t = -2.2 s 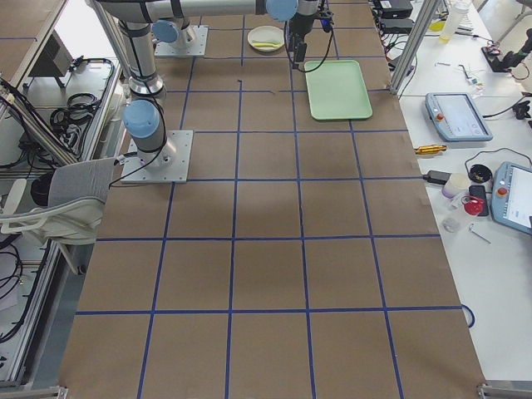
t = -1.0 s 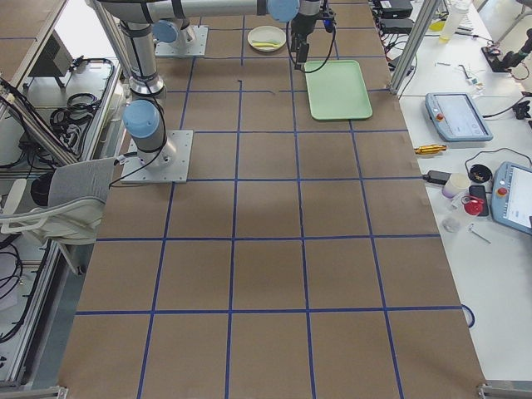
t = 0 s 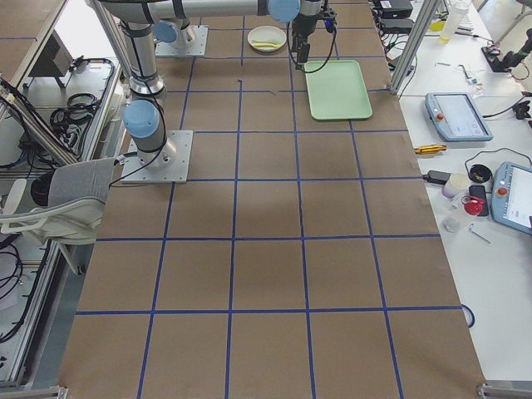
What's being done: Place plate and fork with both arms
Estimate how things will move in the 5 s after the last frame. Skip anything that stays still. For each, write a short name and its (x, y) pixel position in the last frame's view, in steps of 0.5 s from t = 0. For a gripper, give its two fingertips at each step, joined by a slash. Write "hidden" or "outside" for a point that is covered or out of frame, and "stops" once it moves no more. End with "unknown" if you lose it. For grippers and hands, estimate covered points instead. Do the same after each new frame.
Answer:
cream round plate: (266, 38) (266, 38) (266, 38) (266, 38) (266, 38) (266, 38) (266, 37) (267, 36) (281, 31) (298, 37) (315, 58)
right gripper: (298, 70)/(298, 66) (299, 72)/(299, 67) (299, 73)/(299, 69) (299, 75)/(299, 71) (298, 77)/(298, 73) (298, 78)/(298, 74) stops

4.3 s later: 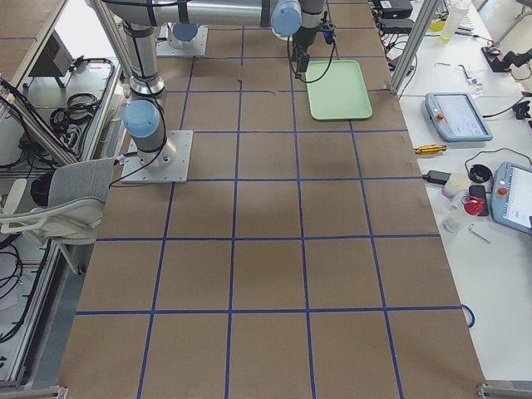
cream round plate: (289, 27) (307, 48) (324, 68) (332, 80) (332, 83) stops
left gripper: outside outside (328, 69)/(328, 65) (329, 70)/(329, 66) (331, 72)/(331, 67) outside outside (310, 26)/(310, 22) (309, 28)/(309, 23) stops
right gripper: (298, 79)/(298, 75) (297, 80)/(297, 76) (296, 82)/(296, 77) (295, 82)/(295, 78) (296, 82)/(296, 78) (311, 86)/(311, 82) (334, 92)/(334, 88) (343, 92)/(343, 88) (340, 93)/(340, 89) (335, 95)/(335, 91) (335, 96)/(335, 92)

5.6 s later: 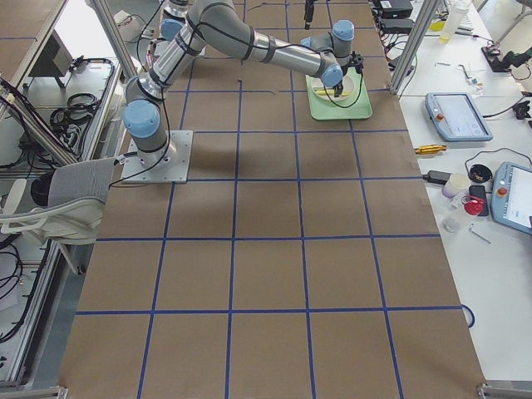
yellow plastic fork: (332, 92) (332, 92) (334, 91) (337, 88) (340, 87) (339, 97) (338, 104) stops
right gripper: (336, 97)/(336, 93) (336, 98)/(336, 95) (338, 95)/(338, 93) (342, 91)/(342, 88) (345, 89)/(345, 86) (343, 98)/(343, 96) (342, 105)/(342, 103) (342, 104)/(342, 100) (337, 99)/(337, 95) (319, 85)/(319, 81) (301, 71)/(301, 67)

